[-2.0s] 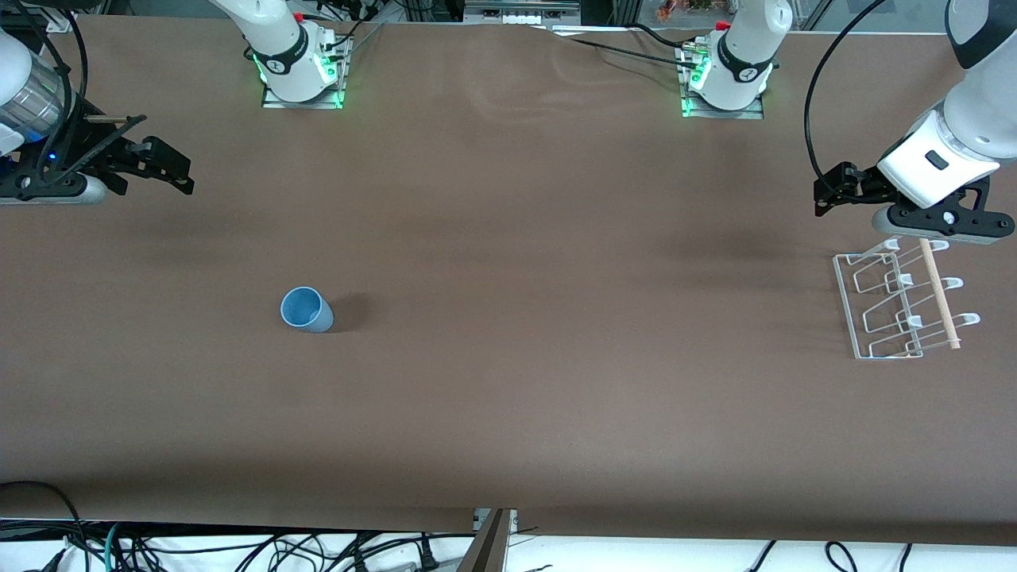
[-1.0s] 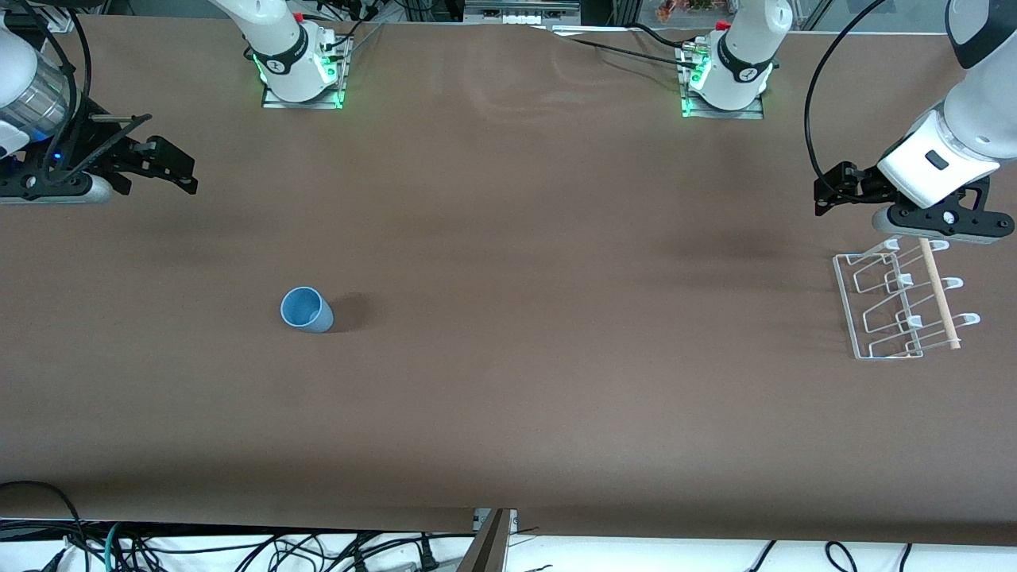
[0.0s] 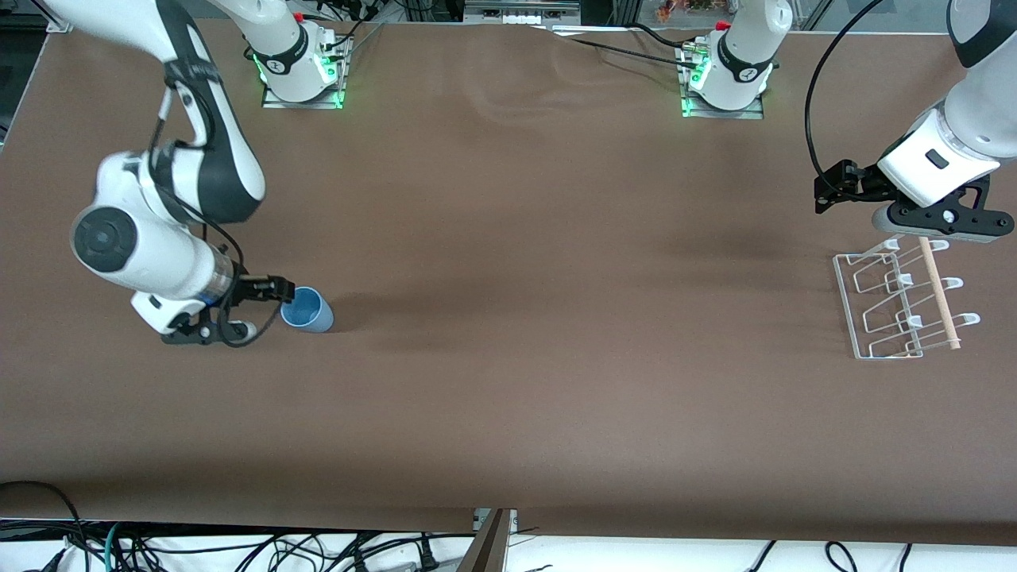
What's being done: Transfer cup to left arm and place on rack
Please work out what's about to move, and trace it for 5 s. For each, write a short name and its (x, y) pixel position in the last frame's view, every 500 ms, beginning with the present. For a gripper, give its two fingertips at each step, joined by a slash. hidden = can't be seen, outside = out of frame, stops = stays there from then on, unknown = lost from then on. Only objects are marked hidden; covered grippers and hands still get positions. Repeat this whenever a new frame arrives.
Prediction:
blue cup: (307, 310) (307, 310) (307, 310) (308, 310) (309, 310) (317, 311) (388, 311) (496, 279) (579, 250) (607, 239) (610, 236)
robot's left gripper: (818, 207)/(881, 215) (818, 207)/(881, 215) (818, 207)/(881, 215) (818, 207)/(881, 215) (819, 207)/(881, 215) (818, 207)/(881, 215) (817, 209)/(879, 217) (760, 219)/(810, 237) (726, 213)/(756, 256) (669, 203)/(682, 261) (618, 214)/(625, 272)
robot's right gripper: (239, 301)/(287, 299) (252, 307)/(298, 304) (260, 305)/(304, 300) (273, 309)/(309, 304) (289, 313)/(297, 312) (292, 314)/(294, 314) (365, 308)/(367, 309) (484, 273)/(485, 274) (576, 235)/(578, 237) (597, 226)/(599, 228) (599, 226)/(601, 227)

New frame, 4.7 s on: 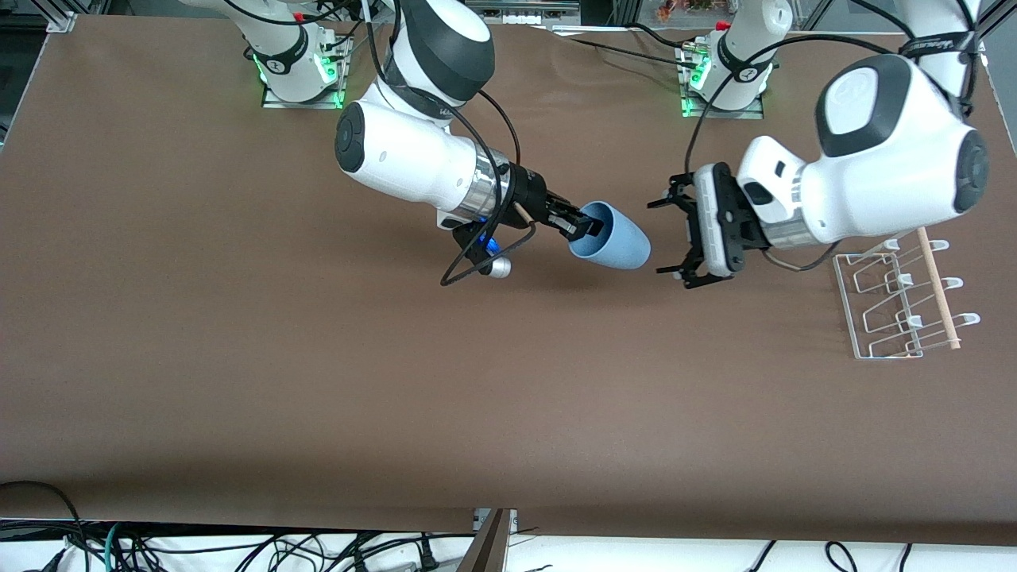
blue cup: (610, 237) (610, 236) (610, 234) (620, 234) (659, 235) (729, 245) hidden (934, 266) (944, 274) (947, 289) (941, 292)
robot's left gripper: (652, 208)/(661, 267) (606, 218)/(613, 270) (606, 223)/(611, 270) (606, 221)/(611, 267) (646, 213)/(650, 257) (755, 226)/(760, 267) (865, 239)/(873, 279) (932, 246)/(948, 284) (951, 258)/(974, 289) (957, 274)/(976, 306) (950, 276)/(968, 307)
robot's right gripper: (597, 227)/(599, 228) (600, 225)/(601, 227) (599, 226)/(601, 227) (580, 232)/(593, 246) (476, 233)/(499, 268) (342, 194)/(375, 223) (200, 213)/(240, 237) (122, 207)/(172, 221) (146, 207)/(202, 210) (135, 203)/(193, 199) (133, 205)/(190, 202)

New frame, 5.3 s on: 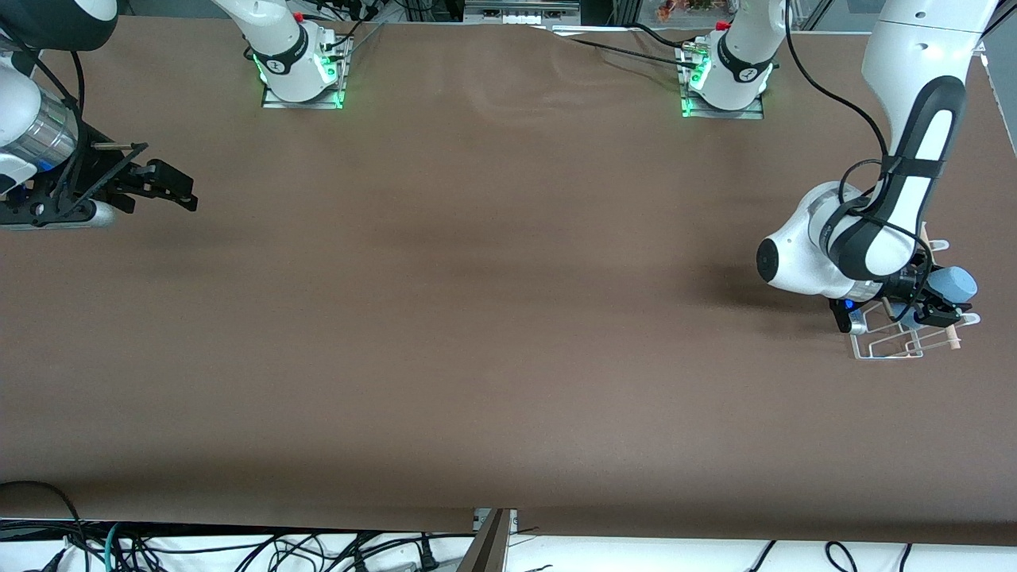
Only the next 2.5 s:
blue cup: (941, 292) (942, 295) (931, 303) (918, 311) (906, 320) (894, 328)
robot's left gripper: (950, 276)/(968, 307) (951, 279)/(969, 310) (947, 281)/(965, 314) (949, 281)/(973, 322) (924, 272)/(970, 307) (847, 255)/(906, 269)

